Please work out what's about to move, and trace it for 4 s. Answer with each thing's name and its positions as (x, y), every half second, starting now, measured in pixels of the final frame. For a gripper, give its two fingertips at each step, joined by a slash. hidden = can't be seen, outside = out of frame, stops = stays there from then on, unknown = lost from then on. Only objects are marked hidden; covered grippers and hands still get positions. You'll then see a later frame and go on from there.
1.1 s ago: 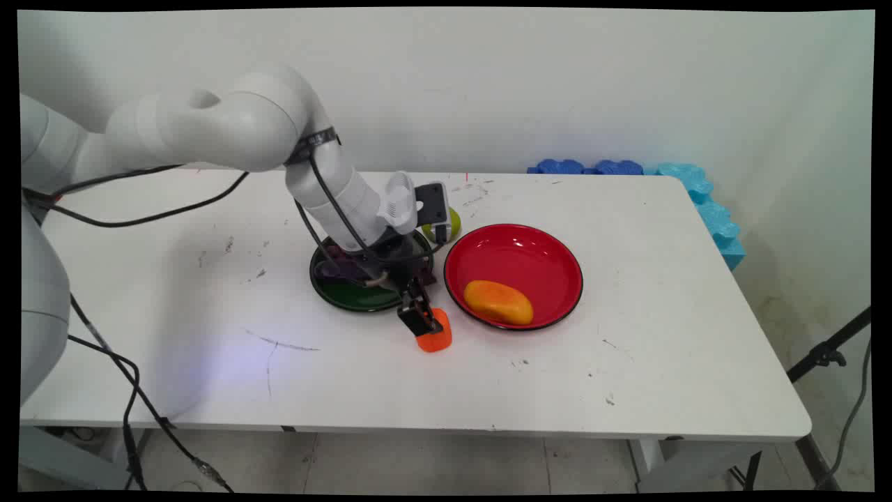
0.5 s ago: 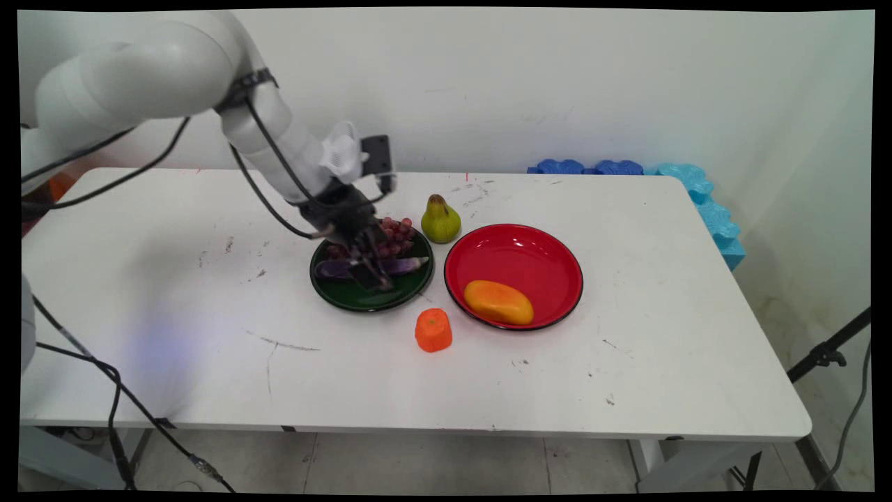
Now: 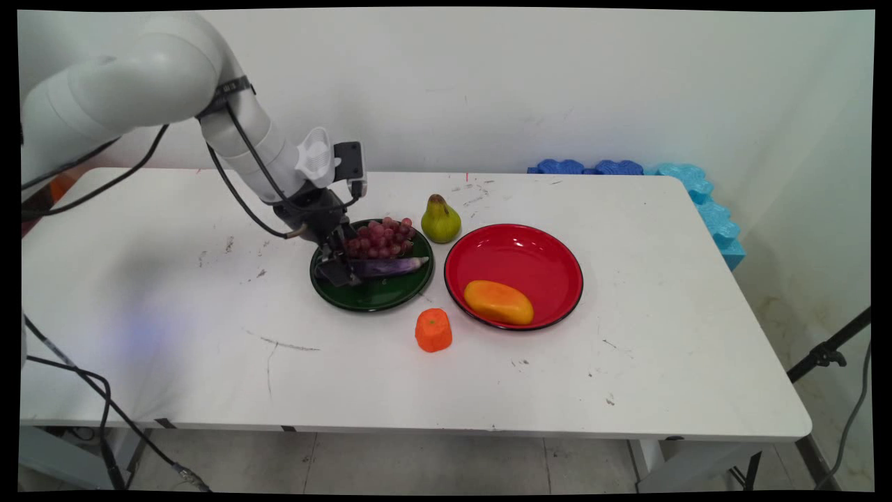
purple eggplant: (371, 266) (371, 267) (374, 275) (379, 260) (408, 252) (438, 279) (455, 337) (464, 366) (468, 374)
black robot gripper: (341, 284)/(353, 279) (343, 287)/(350, 263) (341, 289)/(347, 273) (347, 277)/(354, 260) (374, 273)/(382, 254) (403, 301)/(410, 281) (425, 358)/(429, 337) (442, 389)/(442, 362) (456, 403)/(450, 367)

